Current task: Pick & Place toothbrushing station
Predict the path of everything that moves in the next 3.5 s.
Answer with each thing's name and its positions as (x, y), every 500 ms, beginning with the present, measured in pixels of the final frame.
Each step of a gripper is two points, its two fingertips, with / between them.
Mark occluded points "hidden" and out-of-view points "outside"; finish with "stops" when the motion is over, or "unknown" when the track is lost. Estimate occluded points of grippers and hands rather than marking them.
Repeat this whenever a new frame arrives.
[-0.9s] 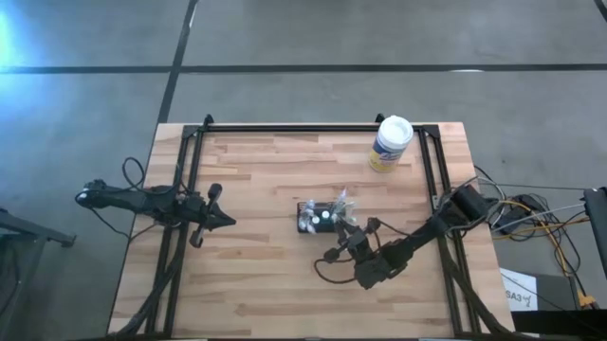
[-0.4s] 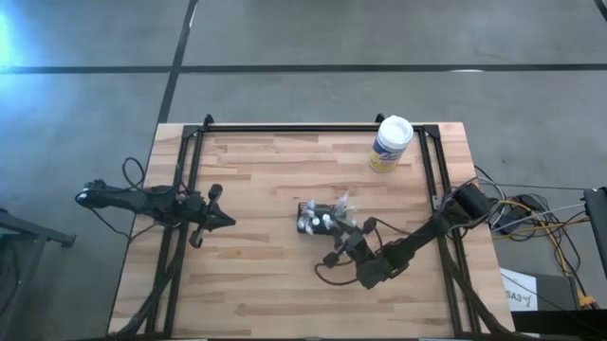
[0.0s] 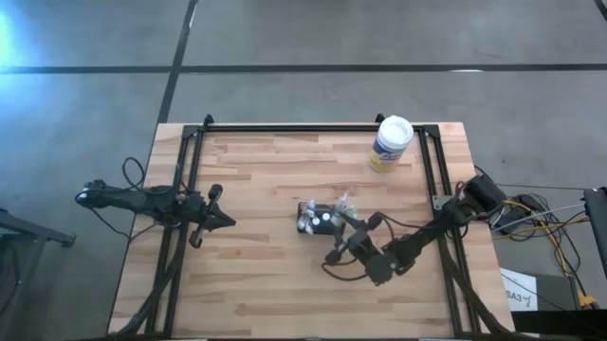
robot's left gripper: (234, 223)/(233, 224) (224, 213)/(224, 213) (230, 198)/(230, 198) (226, 192)/(226, 192) (237, 206)/(237, 207) stops
robot's right gripper: (329, 219)/(338, 212) (330, 264)/(331, 253) (360, 250)/(360, 250) (380, 227)/(380, 227) (380, 223)/(380, 223) (381, 229)/(381, 229) stops

